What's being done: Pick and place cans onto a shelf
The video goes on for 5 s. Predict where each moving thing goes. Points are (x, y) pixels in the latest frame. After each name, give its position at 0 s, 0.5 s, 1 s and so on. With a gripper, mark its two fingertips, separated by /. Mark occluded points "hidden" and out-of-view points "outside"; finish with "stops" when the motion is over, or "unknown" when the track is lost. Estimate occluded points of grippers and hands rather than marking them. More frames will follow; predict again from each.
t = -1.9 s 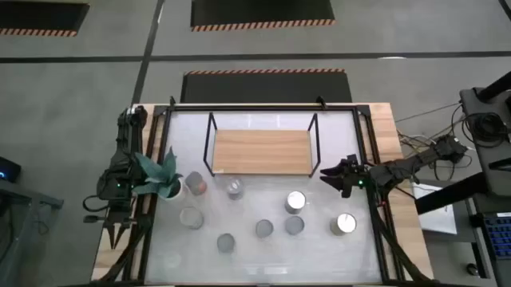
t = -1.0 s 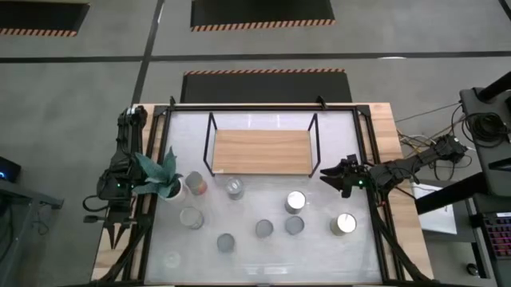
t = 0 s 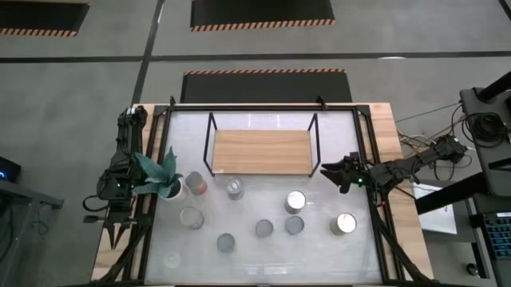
robot's left gripper: (113, 250)/(113, 250) (98, 251)/(98, 251) (79, 245)/(79, 245) (152, 220)/(152, 220) (184, 191)/(184, 191) (190, 218)/(190, 218) (221, 219)/(221, 219) (261, 230)/(261, 230) (251, 210)/(251, 210) (278, 233)/(278, 233) (279, 221)/(279, 221)
robot's right gripper: (319, 173)/(321, 167) (320, 167)/(323, 162) (321, 162)/(325, 157) (322, 161)/(326, 155) (322, 161)/(326, 155) (323, 160)/(327, 154) (323, 158)/(328, 153) (323, 158)/(328, 153) (322, 160)/(327, 154) (323, 157)/(328, 150) (327, 152)/(332, 142)

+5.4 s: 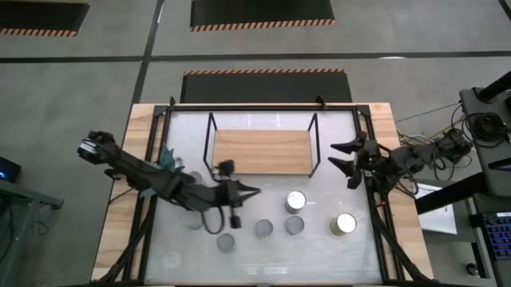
silver-topped tin can: (295, 203) (295, 203) (295, 203) (295, 203) (295, 203) (295, 203) (295, 203) (295, 203) (295, 203) (294, 201) (277, 175)
robot's left gripper: (259, 189)/(259, 189) (230, 165)/(230, 165) (222, 168)/(222, 168) stops
robot's right gripper: (320, 163)/(323, 151) (306, 166)/(310, 154) (304, 195)/(306, 182) (303, 201)/(307, 189) (299, 205)/(303, 192) (298, 200)/(301, 190) (294, 191)/(300, 173) (301, 207)/(306, 188) (296, 210)/(301, 192) (293, 205)/(297, 190) (273, 183)/(277, 167)

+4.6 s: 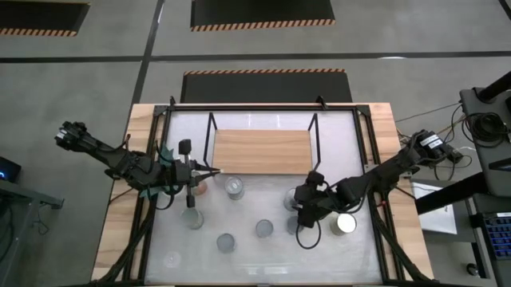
silver-topped tin can: (294, 201) (272, 169) (243, 159) (226, 153) stops
robot's left gripper: (221, 171)/(221, 171) (219, 170)/(219, 170) (210, 164)/(210, 164) (210, 165)/(210, 165) (210, 165)/(210, 165) (211, 166)/(211, 166) (219, 171)/(219, 171) stops
robot's right gripper: (292, 205)/(296, 190) (267, 172)/(271, 156) (236, 154)/(237, 138) (227, 156)/(227, 140) (228, 158)/(228, 141) (232, 153)/(232, 134) (261, 186)/(262, 164) (255, 194)/(259, 175) (243, 191)/(247, 173) (231, 192)/(234, 175) (237, 197)/(239, 181)

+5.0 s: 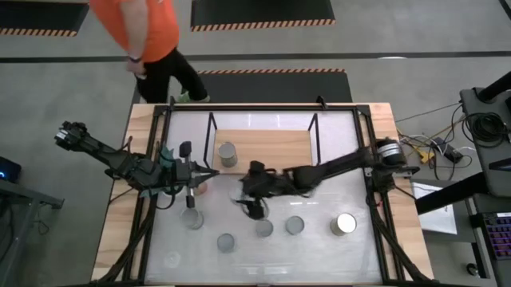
can with blue and yellow label: (240, 193) (259, 194) (279, 195) (283, 201) (286, 203) (286, 200) (286, 196) (285, 192) (286, 183) (281, 182) (280, 183)
robot's left gripper: (220, 173)/(220, 173) (230, 185)/(230, 186) (249, 187)/(248, 206) (261, 186)/(259, 215) (269, 192)/(265, 221) (275, 186)/(273, 215) (274, 180)/(274, 209) (273, 175)/(276, 204) (268, 163)/(277, 189) (271, 167)/(277, 195) (272, 172)/(276, 194)
robot's right gripper: (237, 197)/(239, 181) (272, 200)/(275, 180) (286, 206)/(287, 185) (291, 212)/(292, 190) (294, 213)/(295, 191) (295, 213)/(296, 191) (294, 212)/(295, 190) (293, 210)/(294, 188) (294, 198)/(296, 175) (290, 192)/(291, 171) (289, 192)/(289, 171)

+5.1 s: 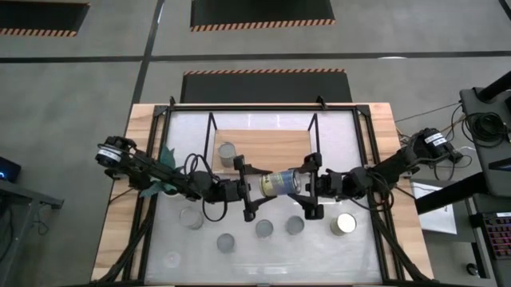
can with blue and yellow label: (280, 183) (262, 158) (244, 133) (231, 114) (231, 124) (230, 133) (231, 135) (231, 136) (229, 136) stops
robot's left gripper: (272, 173)/(276, 194) (267, 159)/(273, 179) (232, 111)/(242, 126) (232, 105)/(241, 119) (229, 121)/(236, 134) (228, 125)/(235, 139) (230, 123)/(238, 138) (235, 121)/(237, 130) (230, 130)/(230, 131) (228, 128)/(228, 130) (228, 123)/(229, 125)
robot's right gripper: (289, 192)/(289, 170) (289, 179)/(293, 156) (306, 153)/(316, 136) (310, 153)/(320, 135) stops

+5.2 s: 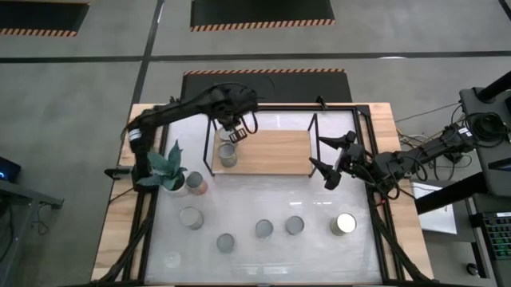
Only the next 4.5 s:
can with green label: (343, 224) (343, 224) (343, 224) hidden hidden hidden (326, 222) (299, 199) (293, 179) (293, 161)
robot's left gripper: (231, 120)/(232, 122) (252, 166)/(252, 169) (244, 164)/(244, 167) (245, 166)/(246, 168) (245, 166)/(246, 168) (245, 166)/(246, 168) (248, 183)/(248, 186) (238, 178)/(238, 181) (224, 171)/(224, 174) (225, 172)/(225, 175)
robot's right gripper: (310, 157)/(318, 139) (308, 179)/(307, 159) (325, 214)/(338, 200) (336, 227)/(351, 214) (341, 233)/(356, 221) (339, 232)/(353, 221) (331, 231)/(341, 220) (302, 206)/(310, 192) (294, 169)/(294, 152) (296, 163)/(295, 148)

